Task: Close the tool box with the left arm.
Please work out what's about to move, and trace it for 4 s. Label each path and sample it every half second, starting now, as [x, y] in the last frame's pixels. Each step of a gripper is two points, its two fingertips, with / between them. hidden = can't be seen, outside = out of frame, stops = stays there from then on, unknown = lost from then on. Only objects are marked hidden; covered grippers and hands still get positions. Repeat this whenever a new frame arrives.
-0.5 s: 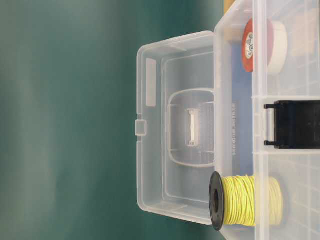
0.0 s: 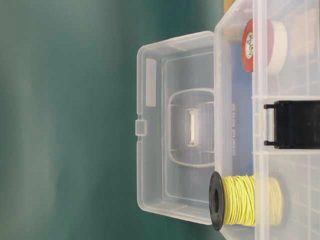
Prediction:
clear plastic toolbox lid: [176, 127] [176, 127] [176, 127] [176, 127] [167, 128] [159, 128] [168, 125] [215, 121] [215, 121]
black robot gripper: outside outside outside [146, 157]/[149, 159] [127, 159]/[130, 161] [111, 167]/[116, 170] [110, 194]/[116, 196] outside outside

